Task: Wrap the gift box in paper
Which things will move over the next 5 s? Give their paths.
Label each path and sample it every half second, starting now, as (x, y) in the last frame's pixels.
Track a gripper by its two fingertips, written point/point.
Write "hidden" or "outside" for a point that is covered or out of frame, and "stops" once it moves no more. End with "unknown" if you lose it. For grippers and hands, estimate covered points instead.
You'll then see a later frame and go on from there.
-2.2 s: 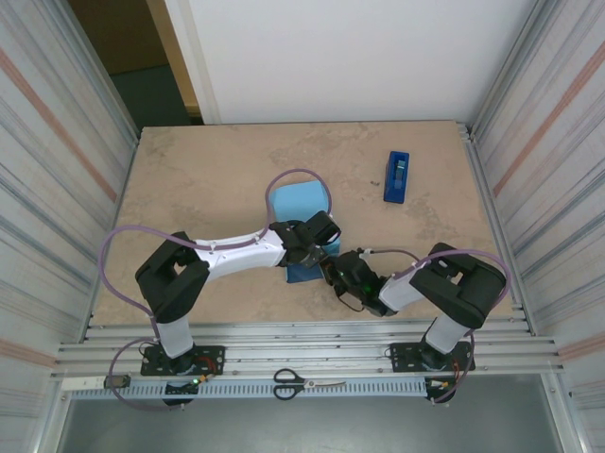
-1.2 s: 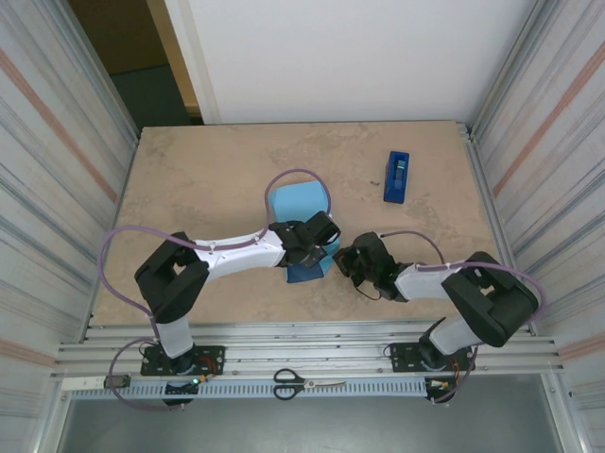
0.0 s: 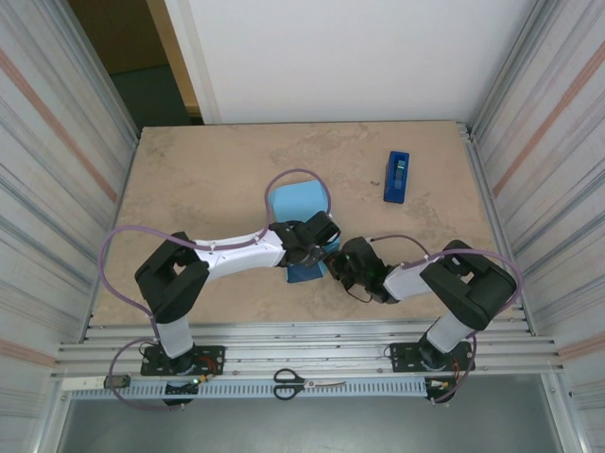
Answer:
robot's left gripper: (302, 236)/(314, 252) (302, 236)/(314, 252) (302, 236)/(314, 252) (302, 236)/(314, 252) (302, 236)/(314, 252) (302, 237)/(314, 252) (307, 238)/(322, 259) (278, 220)/(307, 235) (267, 239)/(290, 231) (268, 235)/(291, 229) (251, 256)/(260, 252)
robot's right gripper: (324, 260)/(325, 261) (323, 272)/(323, 273) (334, 264)/(334, 265) (329, 264)/(329, 265) (324, 262)/(324, 262) (316, 272)/(317, 273) (355, 249)/(356, 250) (341, 212)/(353, 222) (321, 225)/(333, 235) (317, 229)/(337, 239) (315, 231)/(338, 238)

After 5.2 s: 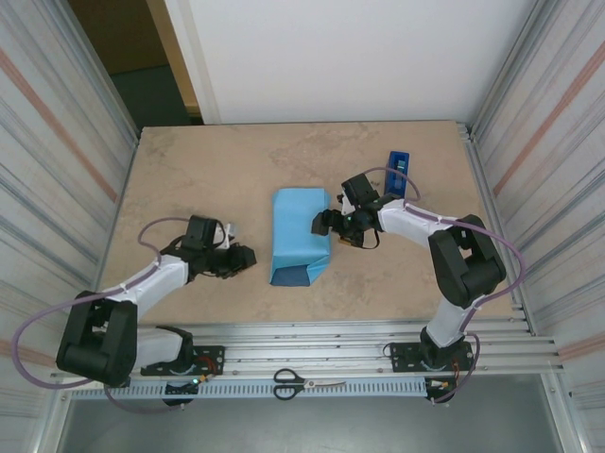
robot's left gripper: (253, 263)/(257, 261) (266, 270)/(268, 269) (272, 274)/(274, 273) (280, 270)/(281, 269) (283, 267)/(283, 267) (284, 268)/(284, 268) (286, 267)/(286, 267) (287, 266)/(287, 266) (287, 269)/(287, 269) (291, 273)/(291, 273) (294, 278)/(294, 278)

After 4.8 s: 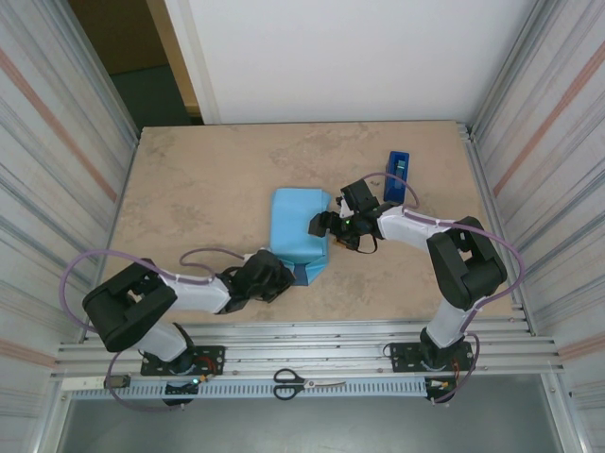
robot's left gripper: (293, 277)/(293, 277) (293, 274)/(293, 274) (279, 266)/(279, 266) (283, 267)/(283, 267) (284, 272)/(284, 272) (288, 277)/(288, 277) (293, 282)/(293, 282) (294, 269)/(294, 269) (283, 273)/(283, 273) (284, 268)/(284, 268) (283, 276)/(283, 276)

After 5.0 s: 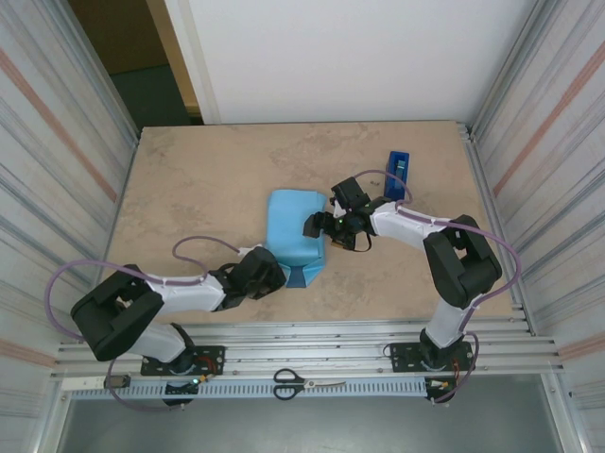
robot's left gripper: (283, 276)/(283, 276) (282, 257)/(286, 256) (252, 236)/(270, 224) (272, 251)/(289, 239) (278, 255)/(296, 243) (276, 256)/(295, 244) (276, 257)/(295, 244) (275, 257)/(294, 245) (274, 258)/(294, 246) (272, 257)/(292, 246) (272, 243)/(295, 257)
robot's right gripper: (307, 234)/(330, 242) (308, 228)/(333, 236) (328, 238)/(350, 247) (330, 271)/(341, 278) (326, 278)/(333, 284) (324, 276)/(329, 281) (322, 272)/(327, 276) (321, 272)/(327, 276) (321, 273)/(327, 277) (321, 271)/(324, 274) (319, 266)/(322, 269)

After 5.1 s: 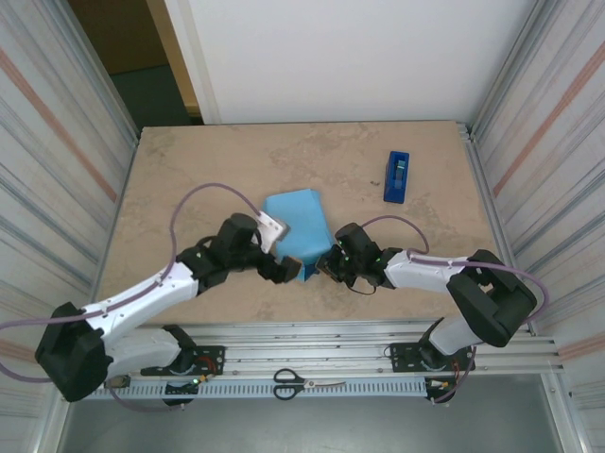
gift box in blue wrapping paper: (299, 232) (299, 230) (299, 228) (299, 226) (299, 224) stops
robot's left gripper: (277, 244)/(299, 264) (296, 260)/(301, 294) (294, 251)/(301, 282) (297, 249)/(305, 270) (296, 247)/(304, 264) (296, 247)/(305, 264) (287, 237)/(304, 268) (295, 244)/(307, 276) (293, 241)/(304, 262) stops
robot's right gripper: (319, 265)/(322, 268) (319, 263)/(322, 266) (319, 262)/(322, 265) (324, 262)/(327, 266) (331, 265)/(334, 268) (317, 266)/(317, 266) (320, 258)/(320, 258) (321, 258)/(321, 259) (322, 257)/(322, 257) (321, 262)/(322, 262) (316, 256)/(316, 256)

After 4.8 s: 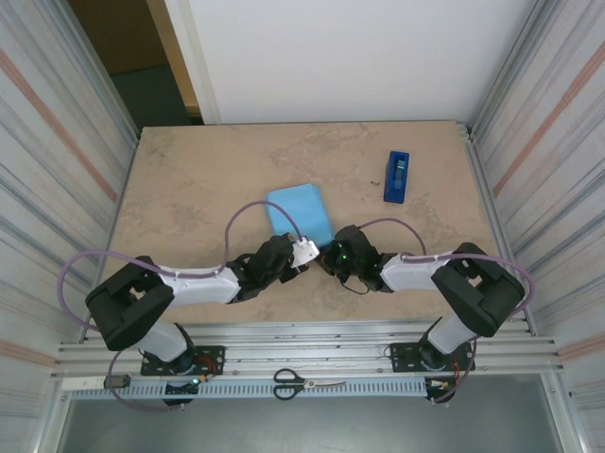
robot's right gripper: (316, 257)/(316, 257) (317, 255)/(317, 255) (317, 255)/(317, 255) (318, 254)/(318, 255) (362, 230)/(363, 231) (392, 200)/(395, 203) (339, 259)/(340, 259) (321, 251)/(322, 251) (320, 245)/(320, 245) stops

